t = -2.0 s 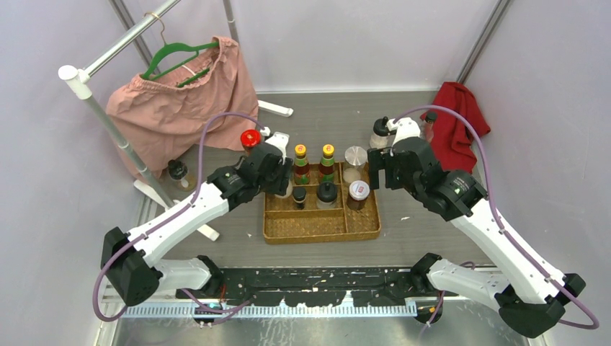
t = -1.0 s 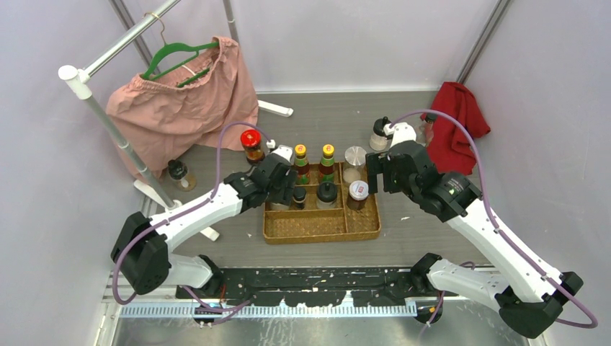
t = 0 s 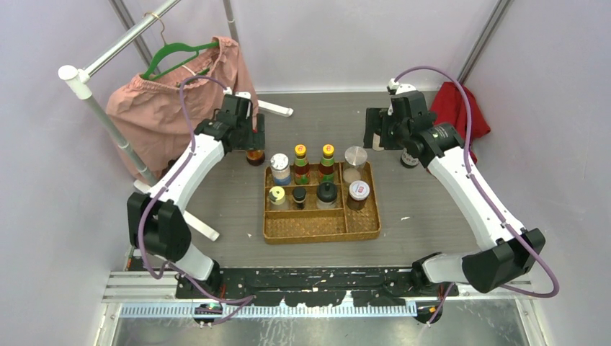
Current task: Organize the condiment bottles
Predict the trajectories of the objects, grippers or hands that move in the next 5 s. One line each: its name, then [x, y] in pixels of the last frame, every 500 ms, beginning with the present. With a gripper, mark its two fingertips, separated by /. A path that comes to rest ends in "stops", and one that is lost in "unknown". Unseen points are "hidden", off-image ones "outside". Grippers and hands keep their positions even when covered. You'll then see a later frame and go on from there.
red-lidded sauce jar: [252, 146] [252, 146] [252, 146] [250, 149] [246, 154] [266, 172] [286, 191] [306, 209] [302, 220] stops
robot's left gripper: [233, 144]/[259, 144] [240, 141]/[263, 140] [242, 140]/[261, 139] [239, 145]/[258, 145] [234, 142]/[254, 143] [249, 158]/[270, 163] [269, 174]/[290, 184] [300, 192]/[320, 205] [296, 204]/[315, 216] stops
robot's right gripper: [366, 139]/[397, 139] [366, 141]/[396, 141] [365, 146]/[395, 146] [364, 147]/[394, 147] [364, 149]/[393, 149] [364, 149]/[394, 149] [366, 148]/[396, 148] [369, 153]/[399, 153] [369, 158]/[399, 158] stops

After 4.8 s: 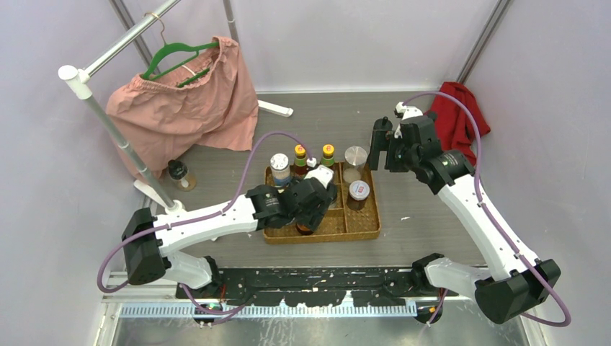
robot's left gripper: [299, 205]/[318, 217] [299, 207]/[319, 219] [303, 197]/[327, 212] [289, 169]/[318, 183] [266, 175]/[295, 186] [255, 171]/[284, 178] [256, 174]/[284, 181] [255, 175]/[283, 182] [255, 177]/[282, 184] [254, 180]/[282, 187] [255, 182]/[282, 189]
robot's right gripper: [369, 160]/[398, 160] [368, 162]/[398, 162] [368, 164]/[397, 165] [364, 141]/[393, 142] [377, 124]/[409, 128] [399, 152]/[428, 161] [405, 135]/[433, 145] [407, 128]/[433, 136] [414, 118]/[434, 126] [421, 120]/[432, 124] [423, 130]/[434, 134]

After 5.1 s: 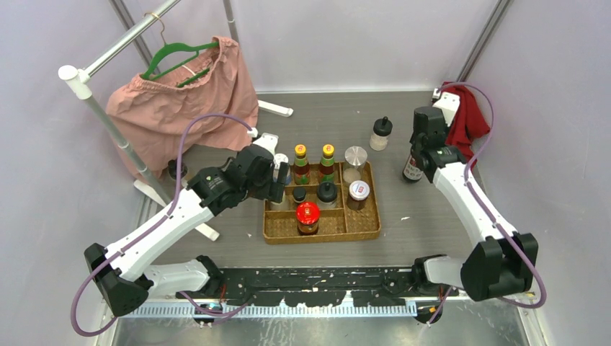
tall red-labelled bottle with black cap: [421, 156] [414, 163] [395, 172] [377, 181] [360, 190] [341, 196] [332, 200] [332, 200] [333, 203] [336, 209] [336, 209]
robot's right gripper: [425, 133]/[437, 137] [421, 141]/[434, 145] [394, 148]/[408, 149] [381, 158]/[394, 156] [355, 169]/[368, 165] [333, 178]/[345, 173] [325, 182]/[337, 177] [327, 183]/[339, 178] [326, 190]/[338, 184] [330, 196]/[341, 190] [330, 196]/[342, 190]

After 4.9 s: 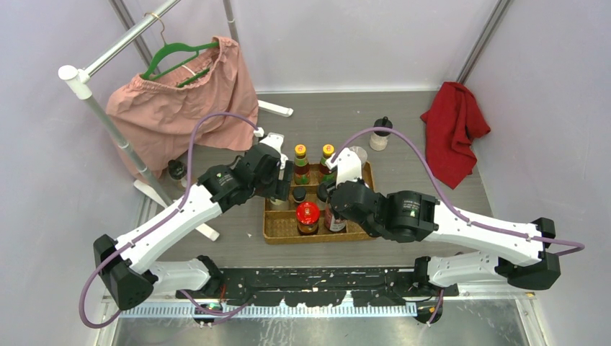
robot's left gripper: [262, 182]/[288, 188] [263, 182]/[288, 188] [262, 183]/[287, 189] [262, 184]/[287, 190] [262, 184]/[287, 190] [236, 165]/[266, 165] [227, 165]/[256, 162] stops
robot's right gripper: [330, 196]/[343, 190] [328, 201]/[339, 195] [324, 202]/[336, 196] [323, 199]/[338, 192] [329, 188]/[360, 177] [403, 132]/[434, 141] [376, 133]/[404, 136] [369, 126]/[396, 126] [379, 122]/[403, 124] [376, 125]/[395, 128] [377, 127]/[395, 129]

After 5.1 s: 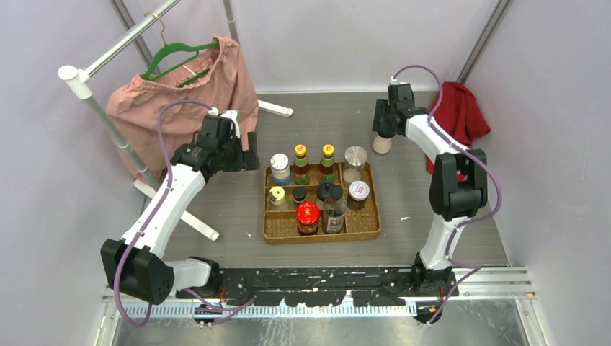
black-capped shaker of white powder: [384, 137] [388, 147] [391, 181] [378, 206] [364, 212] stops
robot's left gripper: [230, 165]/[258, 163] [230, 165]/[258, 163] [230, 164]/[257, 163] [229, 164]/[257, 163] [229, 165]/[257, 164] [229, 165]/[256, 164] [223, 167]/[252, 164] [194, 183]/[224, 170] [190, 182]/[217, 171] [181, 168]/[205, 156] [176, 184]/[198, 169]
robot's right gripper: [377, 128]/[395, 130] [379, 127]/[402, 128] [388, 169]/[412, 168] [371, 201]/[393, 197] [356, 205]/[376, 200] [352, 212]/[372, 207] [349, 209]/[376, 202] [351, 191]/[380, 183] [348, 203]/[375, 194] [338, 207]/[362, 197] [334, 209]/[358, 198]

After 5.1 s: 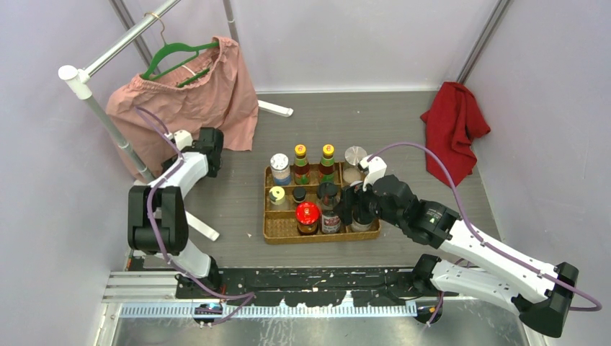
black-capped shaker of brown spice: hidden hidden hidden hidden hidden hidden hidden hidden [218, 157] [239, 170] [242, 193]
robot's left gripper: [173, 187]/[194, 172] [172, 188]/[193, 173] [173, 184]/[194, 171] [189, 174]/[212, 167] [178, 165]/[202, 156] [166, 167]/[188, 154] [173, 160]/[193, 149] [181, 158]/[197, 149] [207, 152]/[224, 147] [226, 166]/[244, 161] [233, 187]/[252, 186]
robot's right gripper: [334, 209]/[358, 199] [333, 210]/[357, 199] [330, 212]/[353, 202] [331, 218]/[354, 207] [331, 220]/[353, 209] [329, 221]/[352, 210] [329, 224]/[352, 213] [331, 223]/[353, 213] [335, 223]/[357, 212] [334, 215]/[357, 204] [336, 213]/[360, 202]

